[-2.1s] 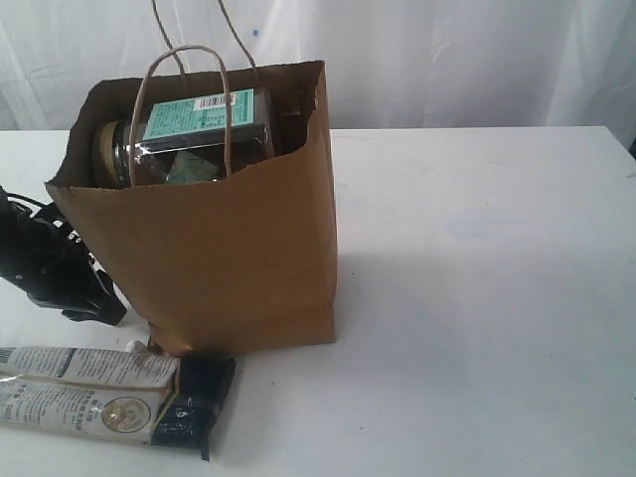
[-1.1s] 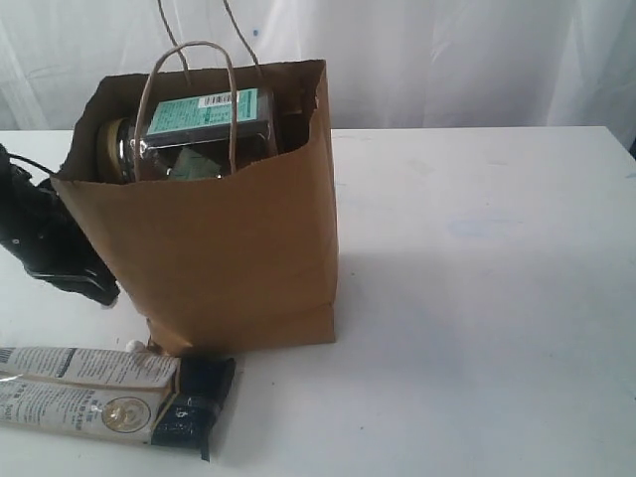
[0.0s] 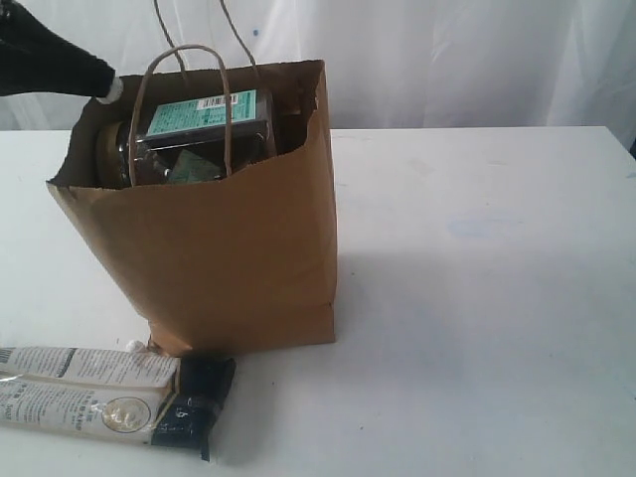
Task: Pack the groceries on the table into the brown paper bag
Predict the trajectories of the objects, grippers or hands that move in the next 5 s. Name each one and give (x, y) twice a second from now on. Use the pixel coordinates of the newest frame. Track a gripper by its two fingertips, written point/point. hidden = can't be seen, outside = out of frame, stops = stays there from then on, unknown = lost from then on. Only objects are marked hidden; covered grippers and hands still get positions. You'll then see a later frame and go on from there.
small white candy: (110, 90) (139, 136) hidden hidden hidden hidden hidden hidden hidden hidden hidden
clear jar with teal label: (190, 143) (190, 143) (190, 143) (190, 143) (190, 143) (190, 143) (190, 143) (190, 143) (190, 143) (193, 141) (201, 136)
robot's left gripper: (64, 6)/(72, 9) (100, 68)/(108, 71) (79, 53)/(119, 66) (57, 21)/(93, 21) outside outside (38, 223)/(42, 223) (44, 281)/(48, 281) (84, 286)/(88, 288) (82, 282)/(86, 281) (121, 268)/(124, 267)

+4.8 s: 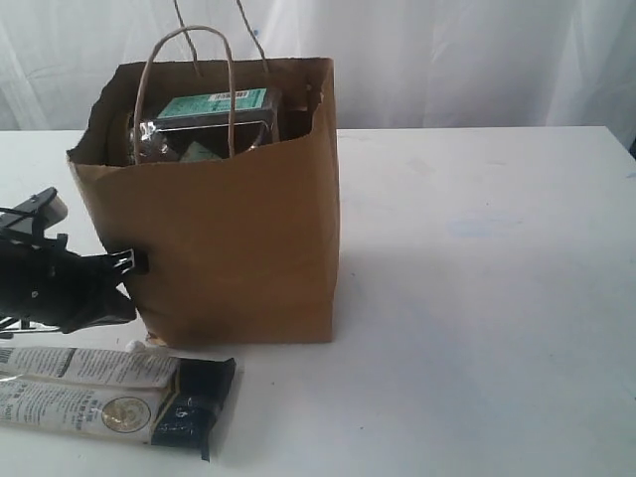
small white candy: (135, 348) (135, 348) hidden hidden (114, 315) hidden (104, 69) (106, 97) hidden hidden hidden
robot's left gripper: (114, 265)/(117, 264) (108, 285)/(125, 280) (104, 311)/(143, 302) (104, 300)/(124, 297) (86, 239)/(104, 237) outside (47, 15)/(58, 17) (35, 16)/(62, 19) (15, 11)/(71, 15) outside outside

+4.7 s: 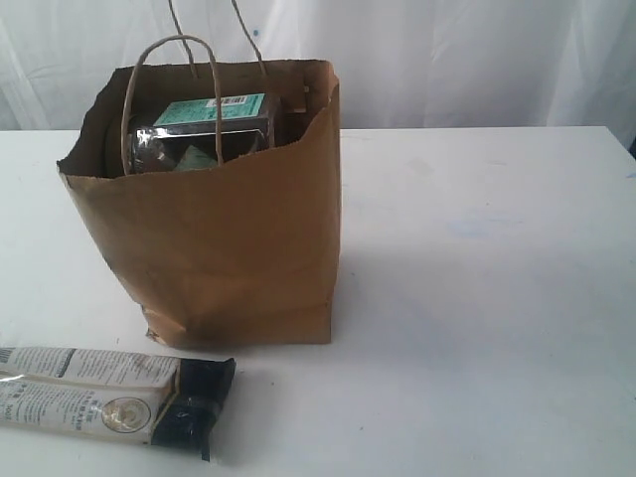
robot's left gripper: outside outside outside outside (96, 233)/(96, 240) (135, 282)/(121, 419) (169, 301)/(168, 426) (195, 295)/(184, 406) (198, 271)/(201, 376) (201, 290)/(210, 390) (201, 317)/(208, 368)

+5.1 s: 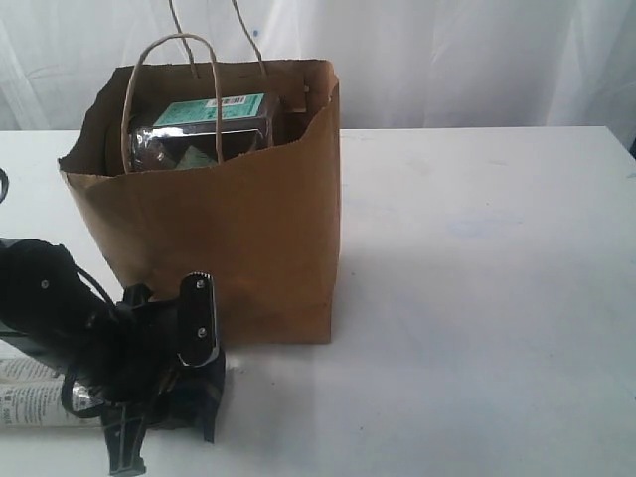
long spaghetti packet: (101, 390) hidden hidden (58, 6) (150, 12) (202, 28) (216, 54) (224, 79) (255, 96) (256, 110) (249, 115)
clear jar with teal label: (199, 139) (199, 139) (199, 139) (199, 139) (199, 139) (199, 140) (202, 158) hidden (206, 169) stops
robot's left gripper: (200, 316)/(209, 367) (3, 273)/(27, 317) outside outside outside outside outside outside outside outside outside

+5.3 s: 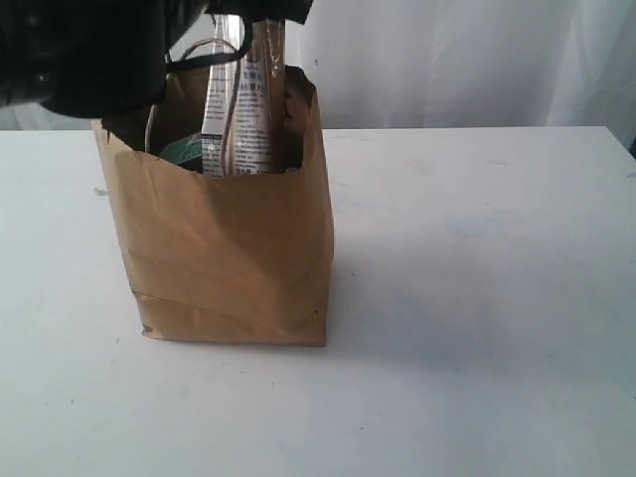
long spaghetti packet: (246, 111) (272, 107) stops

